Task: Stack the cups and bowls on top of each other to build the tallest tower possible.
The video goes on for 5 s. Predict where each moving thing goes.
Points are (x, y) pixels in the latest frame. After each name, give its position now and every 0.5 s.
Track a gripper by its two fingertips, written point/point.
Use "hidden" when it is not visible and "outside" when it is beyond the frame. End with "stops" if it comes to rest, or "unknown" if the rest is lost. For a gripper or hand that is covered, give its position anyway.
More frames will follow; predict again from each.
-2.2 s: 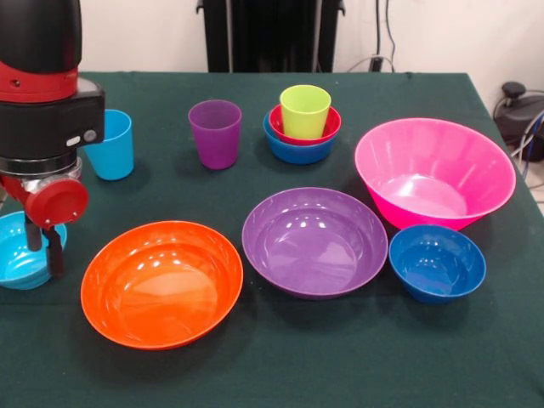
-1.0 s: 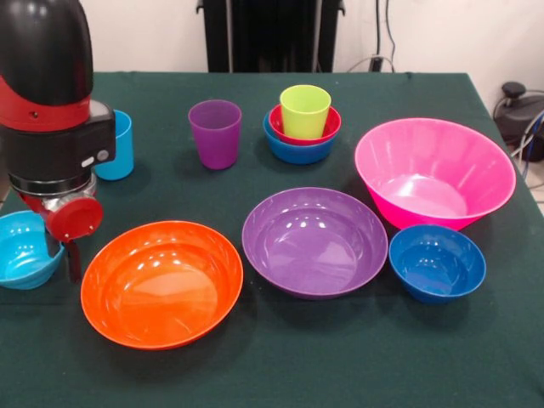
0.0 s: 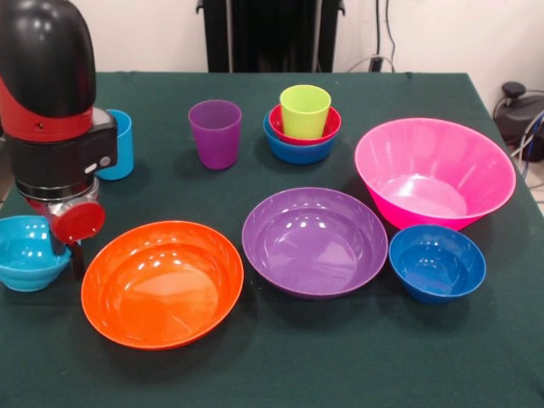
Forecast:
light blue bowl: (27, 253) (15, 256) (4, 257) (2, 252) (4, 244) (9, 238) (19, 216) (46, 164) (104, 123) (162, 108) (202, 74)
gripper: (76, 275)/(62, 256) (61, 270)/(47, 251) (43, 266)/(29, 247) (34, 267)/(20, 247) (23, 255)/(23, 255) (21, 254)/(21, 254) (35, 227)/(35, 227) (63, 165)/(63, 165) (128, 114)/(128, 114) (182, 108)/(182, 108) (213, 89)/(213, 89)

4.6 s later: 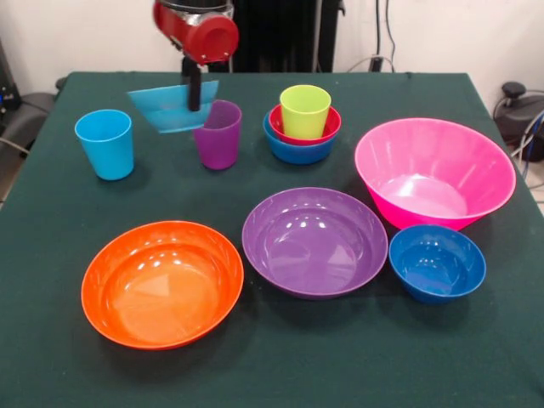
light blue bowl: (175, 106) (213, 61) (239, 20) (254, 4) (268, 13) (269, 43) (276, 78) (301, 92) (316, 89) (310, 74) (304, 60)
gripper: (190, 106)/(190, 106) (220, 79)/(220, 79) (262, 7)/(262, 7) outside (289, 5)/(289, 5) (281, 40)/(281, 40) (279, 76)/(279, 76) (316, 94)/(316, 94) (327, 90)/(327, 90) (322, 76)/(322, 76) (315, 59)/(315, 59)

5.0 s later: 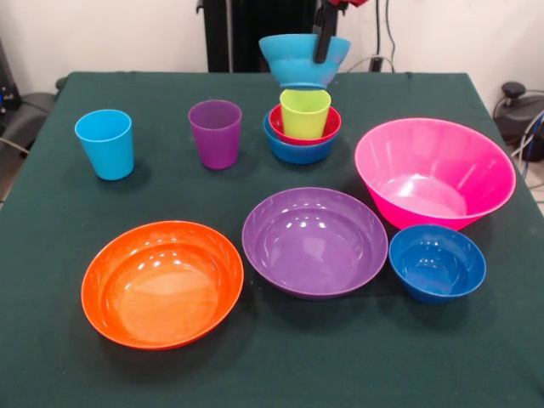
light blue bowl: (304, 60) (303, 55) (305, 52) (311, 47) (306, 52) (298, 60) (299, 58) (295, 52) (295, 47) (299, 49) (299, 63)
gripper: (315, 59)/(315, 59) (314, 52)/(314, 52) (315, 49)/(315, 49) (326, 43)/(326, 43) (317, 52)/(317, 52) (306, 62)/(306, 62) (307, 62)/(307, 62) (303, 56)/(303, 56) (301, 52)/(301, 52) (305, 56)/(305, 56) (303, 72)/(303, 72)

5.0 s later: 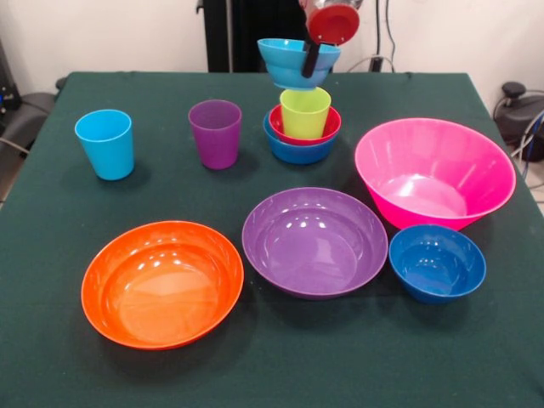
light blue bowl: (299, 63) (298, 66) (299, 66) (302, 66) (304, 66) (309, 68) (312, 70) (308, 70) (301, 74) (300, 77) (303, 78)
gripper: (303, 72)/(303, 72) (302, 75)/(302, 75) (303, 75)/(303, 75) (307, 75)/(307, 75) (308, 75)/(308, 75) (312, 76)/(312, 76) (316, 77)/(316, 77) (313, 77)/(313, 77) (302, 82)/(302, 82) (301, 86)/(301, 86) (306, 86)/(306, 86)

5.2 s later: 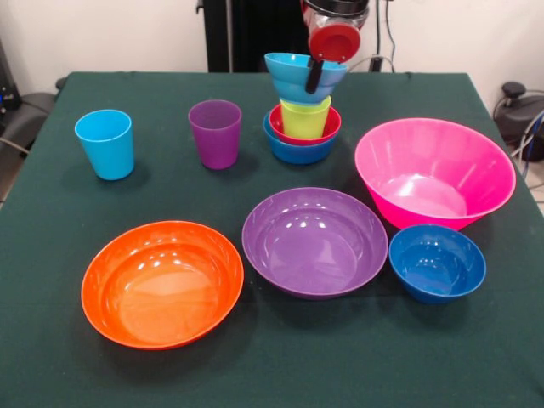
light blue bowl: (305, 78) (309, 80) (314, 81) (321, 82) (322, 81) (324, 77) (326, 60) (320, 52) (310, 43) (306, 23) (306, 21)
gripper: (307, 87)/(307, 87) (311, 88)/(311, 88) (315, 89)/(315, 89) (323, 90)/(323, 90) (323, 90)/(323, 90) (324, 88)/(324, 88) (328, 70)/(328, 70) (320, 64)/(320, 64) (307, 58)/(307, 58) (306, 37)/(306, 37) (308, 37)/(308, 37)

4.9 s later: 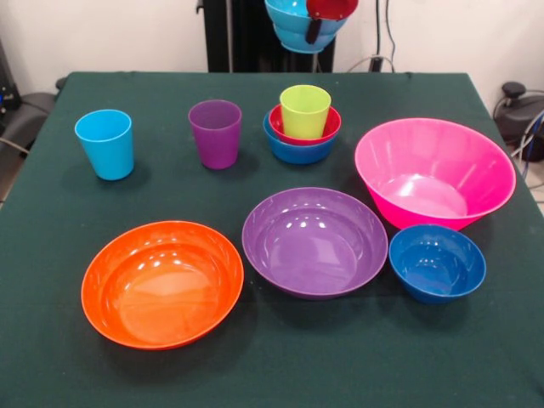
light blue bowl: (306, 21) (304, 22) (301, 23) (295, 26) (297, 31) (295, 45) (292, 63) (292, 68) (293, 70) (302, 74) (311, 80)
gripper: (307, 36)/(307, 36) (306, 37)/(306, 37) (302, 37)/(302, 37) (293, 41)/(293, 41) (296, 45)/(296, 45) (297, 58)/(297, 58) (295, 78)/(295, 78) (294, 84)/(294, 84) (295, 85)/(295, 85) (304, 89)/(304, 89) (315, 95)/(315, 95)

